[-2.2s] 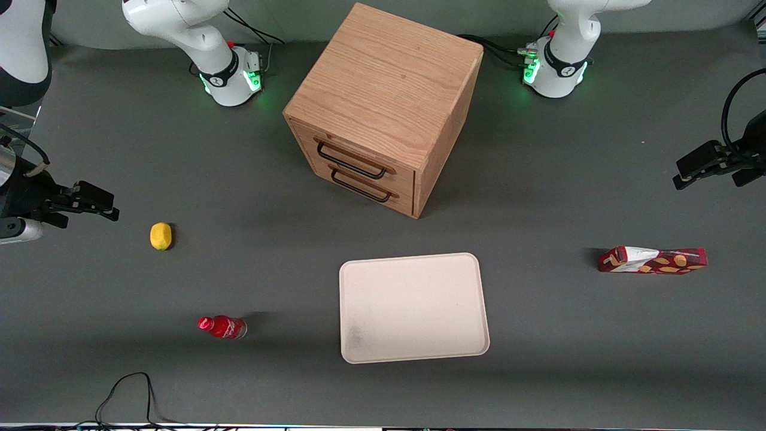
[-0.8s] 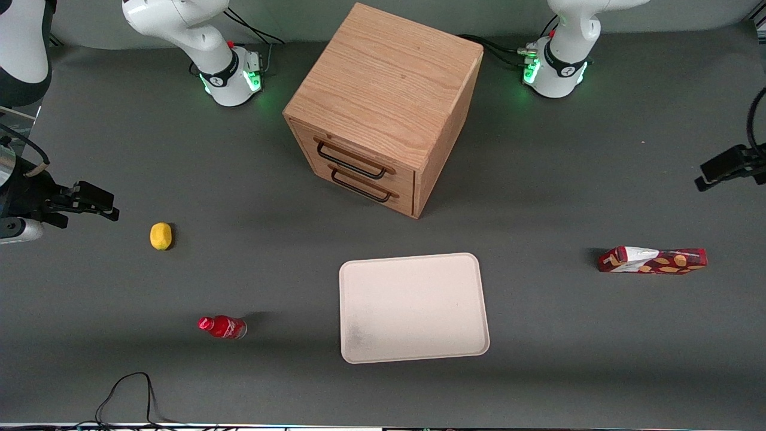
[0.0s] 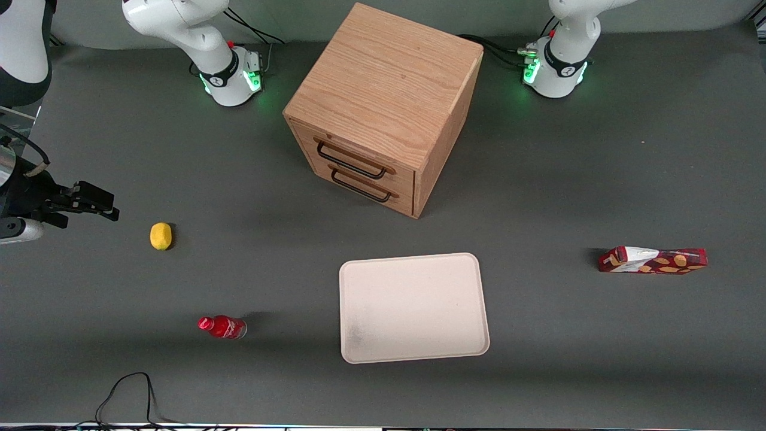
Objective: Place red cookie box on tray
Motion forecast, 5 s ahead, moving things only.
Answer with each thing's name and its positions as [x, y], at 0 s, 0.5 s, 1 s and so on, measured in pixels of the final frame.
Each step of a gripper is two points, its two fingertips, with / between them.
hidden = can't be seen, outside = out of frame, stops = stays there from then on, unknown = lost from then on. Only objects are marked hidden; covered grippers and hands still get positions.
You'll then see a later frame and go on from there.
red cookie box: [653, 260] [653, 260] [653, 260] [653, 260] [653, 260] [653, 260] [653, 260] [653, 260] [654, 262] [677, 259] [701, 255]
gripper: outside outside [765, 226]/[751, 179] [727, 248]/[716, 205] [699, 258]/[690, 219] [680, 273]/[670, 238] [668, 280]/[659, 246] [660, 282]/[652, 250] [654, 271]/[651, 261] [658, 267]/[658, 266] [711, 256]/[710, 254]

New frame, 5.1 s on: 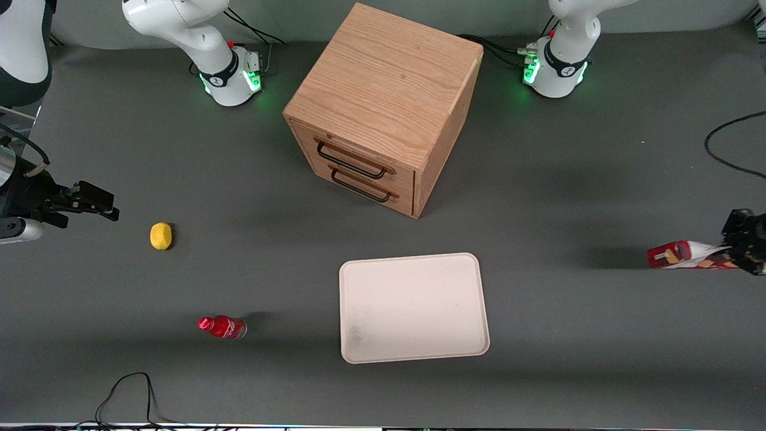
red cookie box: [704, 255] [725, 240] [692, 237] [613, 241] [535, 235] [511, 262] [487, 289] [475, 303] stops
gripper: [718, 253]/[717, 252] outside [715, 239]/[716, 237] [605, 235]/[607, 234] [526, 225]/[528, 225] [491, 243]/[492, 243] [477, 291]/[478, 291] [473, 300]/[474, 299] [465, 301]/[482, 299] [469, 288]/[507, 283] [498, 230]/[548, 224]

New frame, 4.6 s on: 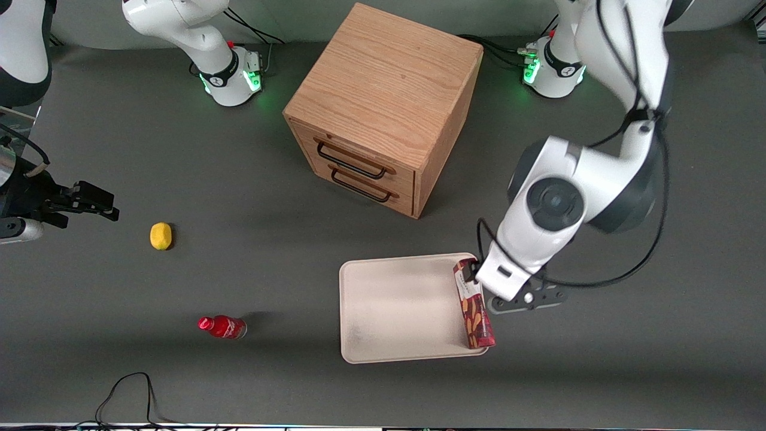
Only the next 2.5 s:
gripper: [476, 278]/[518, 272] [506, 220]/[557, 213] [618, 209]/[672, 199] [706, 191]/[763, 188] [678, 198]/[732, 194] [675, 183]/[730, 179]

